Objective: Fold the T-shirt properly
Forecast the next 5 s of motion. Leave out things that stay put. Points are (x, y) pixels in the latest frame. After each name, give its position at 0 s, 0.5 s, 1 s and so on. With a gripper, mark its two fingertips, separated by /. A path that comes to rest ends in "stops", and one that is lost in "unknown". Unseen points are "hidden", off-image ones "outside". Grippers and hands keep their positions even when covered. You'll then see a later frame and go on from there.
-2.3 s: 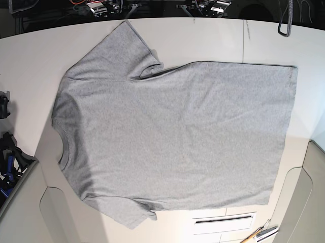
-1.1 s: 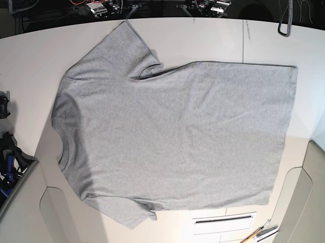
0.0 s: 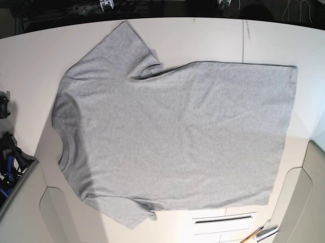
robot's left gripper: outside outside outside (247, 10)/(247, 10) (255, 31)/(255, 30) (256, 41)/(255, 40) stops
robot's right gripper: outside outside (115, 10)/(115, 10) (49, 61)/(48, 61) (24, 65)/(24, 65) (36, 63)/(36, 63) (39, 71)/(37, 69) (50, 77)/(45, 69) (73, 84)/(68, 77) (86, 84)/(81, 78) (93, 89)/(85, 83)

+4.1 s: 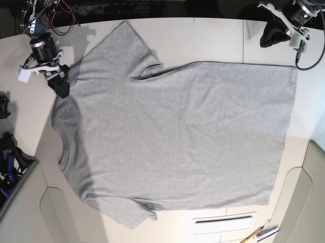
robot's left gripper: (255, 41)/(255, 40) (255, 41)/(255, 41) (255, 41)/(254, 40) (254, 40)/(253, 40) (254, 42)/(253, 42) (253, 42)/(253, 42) (254, 48)/(253, 47) (259, 80)/(252, 74) (290, 101)/(282, 100) (316, 81)/(312, 85) (294, 75)/(290, 79)
robot's right gripper: (79, 84)/(73, 77) (90, 85)/(85, 78) (76, 100)/(68, 95) (49, 82)/(40, 73) (59, 74)/(51, 65) (76, 81)/(69, 72) (83, 82)/(79, 79) (81, 80)/(80, 79) stops

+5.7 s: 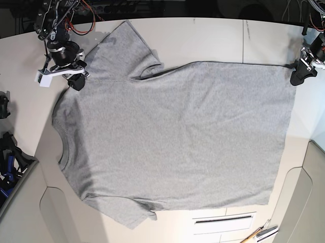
grey T-shirt: (170, 131) (170, 131) (170, 131) (170, 130) (169, 123) (169, 109) (171, 106) (169, 114) (168, 118) (167, 123) (166, 125)
robot's left gripper: (291, 73)/(286, 77) (287, 75)/(281, 78) (278, 83)/(271, 85) (283, 84)/(280, 85) (291, 84)/(290, 84) (305, 60)/(305, 61) (306, 60)/(306, 60) (297, 79)/(297, 80) (295, 96)/(295, 96) (298, 100)/(298, 100) (297, 101)/(296, 101)
robot's right gripper: (81, 80)/(80, 79) (81, 80)/(80, 79) (81, 80)/(80, 79) (80, 81)/(79, 80) (66, 69)/(65, 69) (67, 54)/(65, 53) (66, 64)/(65, 64) (62, 83)/(61, 82) (68, 90)/(67, 90) (68, 95)/(67, 95) (67, 103)/(66, 102)

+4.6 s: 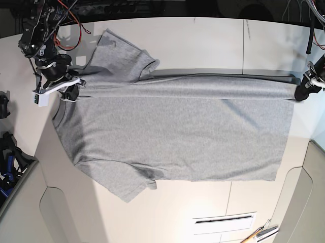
grey T-shirt: (167, 124) (166, 125) (165, 126) (165, 126) (165, 126) (165, 126) (165, 126) (165, 126) (166, 129) (166, 131) (167, 132)
robot's left gripper: (298, 100)/(297, 100) (292, 100)/(292, 100) (293, 104)/(293, 104) (296, 102)/(291, 104) (302, 105)/(297, 107) (302, 115)/(296, 116) (287, 117)/(281, 117) stops
robot's right gripper: (68, 98)/(67, 98) (66, 104)/(65, 103) (64, 101)/(63, 101) (68, 106)/(55, 102) (56, 108)/(42, 104) (73, 67)/(61, 62) (94, 56)/(85, 50) (118, 54)/(114, 53) (119, 94)/(118, 93) (111, 141)/(110, 141) (106, 160)/(96, 159)

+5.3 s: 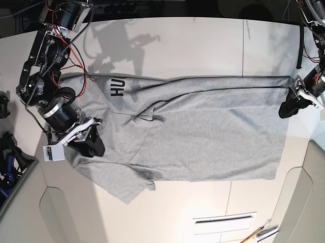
grey T-shirt: (167, 132) (167, 132) (167, 132) (167, 132) (168, 131) (171, 113) (171, 106) (170, 103) (168, 94) (167, 91) (167, 90)
robot's left gripper: (286, 115)/(279, 116) (261, 105)/(260, 105) (271, 111)/(270, 110) (277, 97)/(276, 96) (277, 90)/(277, 89) (278, 72)/(278, 72) (282, 58)/(281, 58) (278, 49)/(277, 49) (279, 41)/(278, 41) (281, 37)/(281, 37) (288, 54)/(284, 52)
robot's right gripper: (99, 155)/(90, 155) (91, 133)/(91, 133) (61, 114)/(61, 114) (63, 107)/(63, 107) (69, 95)/(68, 95) (62, 70)/(62, 70) (56, 74)/(56, 74) (60, 66)/(60, 66) (49, 57)/(49, 57) (43, 60)/(43, 60) (45, 78)/(45, 78)

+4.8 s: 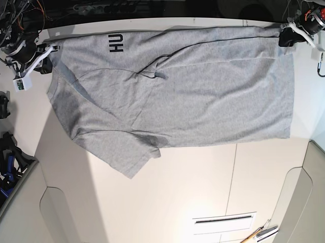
robot's left gripper: (280, 43)/(276, 42) (304, 62)/(299, 61) (305, 64)/(298, 62) (305, 66)/(298, 64) (306, 70)/(299, 69) (306, 71)/(299, 69) (319, 107)/(312, 108) (295, 116)/(286, 119) (297, 124)/(289, 129) (291, 126)/(284, 131) (286, 129)/(278, 133)
robot's right gripper: (46, 72)/(46, 72) (44, 91)/(44, 91) (32, 136)/(19, 136) (53, 136)/(42, 132) (77, 135)/(66, 134) (83, 134)/(78, 133) stops

